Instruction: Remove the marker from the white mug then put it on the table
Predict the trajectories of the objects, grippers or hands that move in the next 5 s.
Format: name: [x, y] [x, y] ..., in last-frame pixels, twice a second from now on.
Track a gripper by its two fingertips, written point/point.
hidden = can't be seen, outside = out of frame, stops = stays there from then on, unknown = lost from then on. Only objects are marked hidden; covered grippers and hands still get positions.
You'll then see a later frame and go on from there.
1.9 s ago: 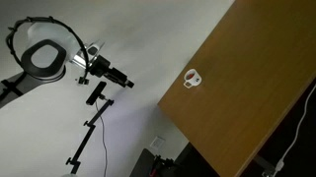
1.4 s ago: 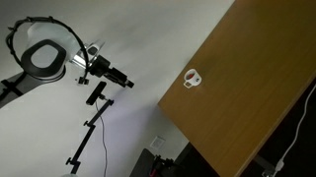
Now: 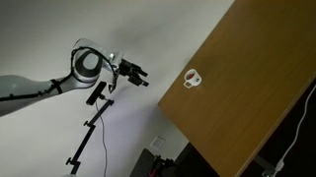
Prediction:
gripper: [148, 84]/[147, 75] [149, 84]/[148, 75] [154, 85]/[157, 73] [158, 87]/[162, 74] [158, 88]/[164, 75] [165, 85]/[170, 73] [171, 86]/[177, 74] [171, 86]/[178, 74] [178, 86]/[185, 74] [185, 84]/[192, 72] [185, 81]/[191, 69]

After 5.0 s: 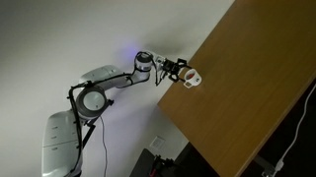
marker with red cap: [193, 78] [193, 78] [193, 78] [193, 78] [193, 78] [193, 78] [192, 76] [187, 71] [183, 67] [186, 67] [187, 68]
gripper: [185, 81]/[191, 69] [186, 80]/[192, 69] [189, 81]/[195, 71] [191, 80]/[195, 72] [192, 79]/[195, 72] [193, 77]/[195, 74] [192, 75]/[193, 72] [186, 70]/[187, 67] [180, 65]/[181, 62] [184, 64]/[186, 61] [191, 64]/[192, 61]

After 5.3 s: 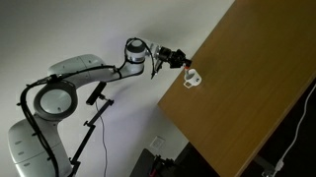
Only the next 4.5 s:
marker with red cap: [187, 70] [189, 70] [190, 71] [190, 77] [191, 85] [192, 92] [197, 96] [200, 97] stops
gripper: [190, 65]/[191, 62] [192, 65]/[193, 62] [196, 64]/[197, 61] [196, 72]/[196, 70] [200, 82]/[199, 80] [203, 87]/[201, 85] [207, 91]/[205, 89] [210, 92]/[206, 87] [212, 85]/[204, 78] [202, 74]/[195, 67]

